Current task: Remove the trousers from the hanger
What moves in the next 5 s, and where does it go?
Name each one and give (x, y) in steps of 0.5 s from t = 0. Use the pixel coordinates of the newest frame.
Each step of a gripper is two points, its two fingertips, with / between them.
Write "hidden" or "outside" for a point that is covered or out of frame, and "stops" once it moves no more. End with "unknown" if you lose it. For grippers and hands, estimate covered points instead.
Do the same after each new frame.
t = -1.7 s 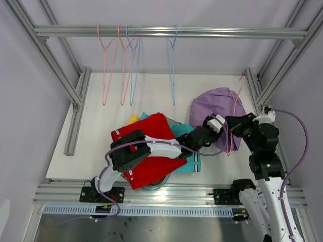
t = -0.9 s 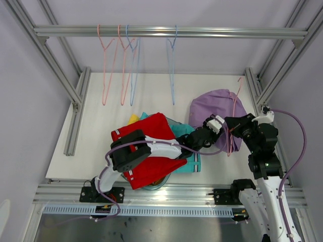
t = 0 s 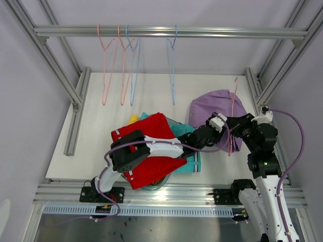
purple trousers: (218, 117) (218, 117) (216, 118) (214, 119) (213, 120) (213, 122) (213, 122) (213, 122) (212, 122) (211, 123) (209, 126)
pink wire hanger: (232, 117) (231, 118) (230, 119) (230, 122) (230, 124) (230, 124) (230, 124) (230, 124) (228, 126) (225, 129) (221, 133)
robot's left gripper: (219, 126)/(225, 130) (221, 125)/(226, 128) (219, 126)/(219, 126) (211, 124)/(211, 124) (200, 121)/(205, 123) (203, 124)/(212, 130) (210, 126)/(219, 132) (211, 124)/(221, 129) (212, 124)/(212, 124) (206, 122)/(206, 122) (208, 116)/(208, 116)
robot's right gripper: (225, 117)/(225, 117) (225, 118)/(225, 118) (225, 119)/(225, 119) (226, 123)/(226, 123) (227, 125)/(227, 125) (227, 124)/(227, 124) (226, 123)/(226, 123) (225, 123)/(225, 123) (224, 125)/(224, 125) (223, 130)/(223, 130) (219, 135)/(219, 135)

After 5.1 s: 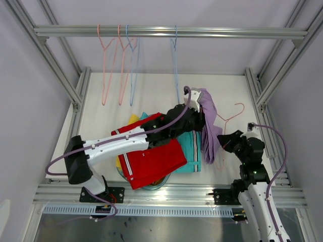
purple trousers: (208, 126) (189, 140) (170, 154) (163, 161) (160, 161) (157, 159) stops
pink wire hanger: (220, 134) (219, 134) (218, 133) (216, 133) (215, 134) (214, 134) (214, 130) (215, 122) (208, 102) (199, 79) (195, 74)
robot's left gripper: (209, 117)/(209, 117) (201, 123)/(201, 123) (169, 139)/(169, 139) (145, 143)/(145, 144) (121, 134)/(139, 136) (103, 129)/(124, 130) (95, 129)/(117, 129) (109, 107)/(129, 110) (101, 100)/(122, 99) (91, 100)/(112, 97) (90, 100)/(111, 97)
robot's right gripper: (218, 136)/(218, 136) (219, 136)/(219, 136) (217, 135)/(217, 135) (217, 136)/(217, 136) (215, 137)/(215, 137) (215, 138)/(215, 138) (214, 139)/(214, 139) (214, 136)/(214, 136) (210, 104)/(210, 104) (202, 75)/(202, 75) (195, 64)/(195, 64)

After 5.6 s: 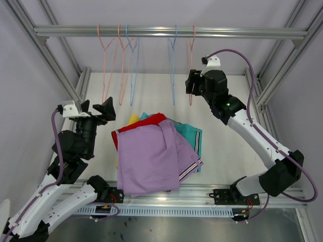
pink wire hanger: (107, 67) (107, 67) (107, 67) (110, 67) (113, 67) (127, 67) (145, 67) (163, 67) (172, 67) stops
pink wire hanger: (126, 67) (124, 67) (126, 67) (125, 67) (124, 67) (132, 67) (149, 67) (166, 67) (174, 67) stops
blue wire hanger: (134, 67) (130, 67) (134, 67) (132, 67) (131, 67) (137, 67) (153, 67) (169, 67) (177, 67) stops
blue wire hanger: (172, 67) (178, 67) (176, 67) (177, 67) (178, 67) (175, 67) (176, 67) (178, 67) stops
robot's left gripper: (89, 99)/(111, 96) (85, 99)/(107, 96) (90, 95)/(111, 93) (95, 93)/(108, 91) (109, 90)/(109, 90) (125, 91)/(125, 91) (150, 90)/(150, 90) (167, 92)/(168, 92) (154, 92)/(166, 96) (132, 97)/(150, 102) (139, 133)/(150, 136)
robot's right gripper: (187, 82)/(199, 81) (196, 96)/(208, 96) (192, 115)/(203, 113) (185, 121)/(196, 118) (182, 124)/(193, 121) (183, 124)/(194, 121) (184, 125)/(195, 122) (186, 126)/(196, 124) (186, 126)/(197, 124) (188, 128)/(199, 126) (187, 130)/(198, 129)

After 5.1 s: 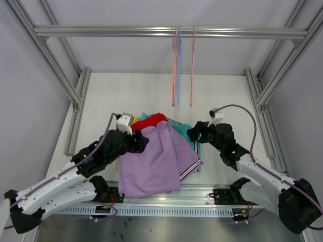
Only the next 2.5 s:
robot's left gripper: (138, 136)/(149, 140) (138, 137)/(151, 136) (121, 101)/(140, 101) (117, 109)/(135, 109) (117, 106)/(136, 106) (114, 105)/(133, 106)
robot's right gripper: (187, 131)/(198, 130) (183, 131)/(194, 130) (180, 126)/(194, 124) (191, 117)/(209, 115) (195, 105)/(215, 102) (213, 118)/(235, 116)

